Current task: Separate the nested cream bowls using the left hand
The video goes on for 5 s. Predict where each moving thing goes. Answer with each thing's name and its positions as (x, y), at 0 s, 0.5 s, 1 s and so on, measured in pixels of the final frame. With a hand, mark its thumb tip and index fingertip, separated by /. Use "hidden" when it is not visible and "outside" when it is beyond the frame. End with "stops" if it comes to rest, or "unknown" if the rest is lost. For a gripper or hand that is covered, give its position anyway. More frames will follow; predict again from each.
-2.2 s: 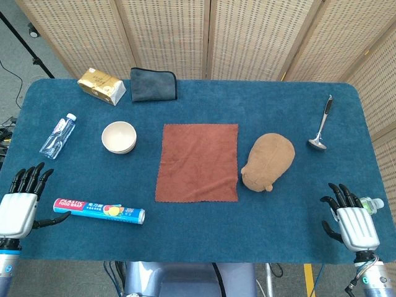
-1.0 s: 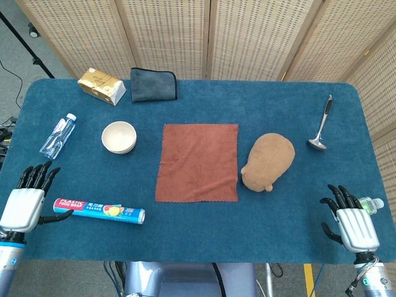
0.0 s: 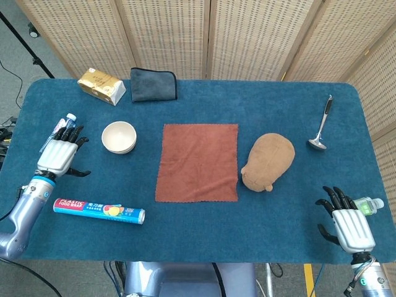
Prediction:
left robot hand: (90, 172)/(88, 140) (100, 164)/(101, 133) (111, 161)/(114, 132) (116, 161)/(120, 134) (115, 160)/(120, 140) (114, 158)/(119, 142) (114, 158)/(118, 144) (113, 155)/(117, 145) (115, 151)/(118, 146) (115, 150)/(118, 146) (115, 146)/(117, 144)

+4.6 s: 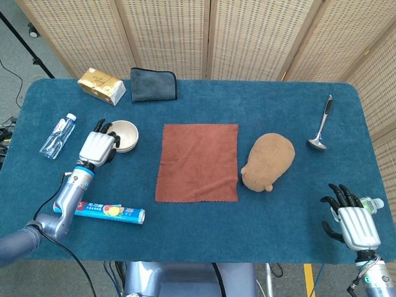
cream bowl: (121, 135) (124, 135) (126, 132) (133, 131) (144, 141) (129, 158) (121, 173) (112, 176) (103, 177) (100, 177) (100, 181)
left robot hand: (115, 149)/(118, 147) (115, 145)/(117, 143) (115, 141)/(117, 138) (120, 140)/(122, 138) (128, 151)/(131, 149) (113, 170)/(115, 168) (106, 184)/(108, 183) (97, 187)/(100, 185) (88, 187)/(91, 186) (86, 188)/(88, 186) (85, 191)/(88, 189)
right robot hand: (323, 222)/(321, 200) (323, 222)/(320, 200) (322, 222)/(320, 201) (320, 224)/(318, 202) (321, 225)/(318, 204) (324, 230)/(322, 207) stops

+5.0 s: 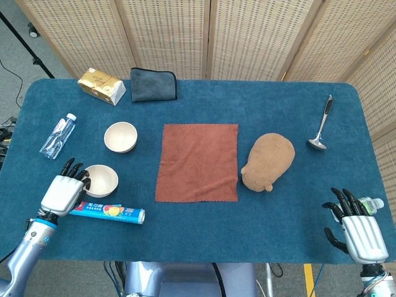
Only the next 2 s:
cream bowl: (100, 181) (94, 186) stops
left robot hand: (85, 191)/(88, 189) (84, 210)/(96, 180) (84, 201)/(88, 168) (81, 199)/(77, 162) (71, 217)/(57, 181)
right robot hand: (325, 228)/(322, 206) (326, 227)/(324, 205) (325, 227)/(322, 205) (322, 227)/(319, 205) (316, 228)/(313, 207)

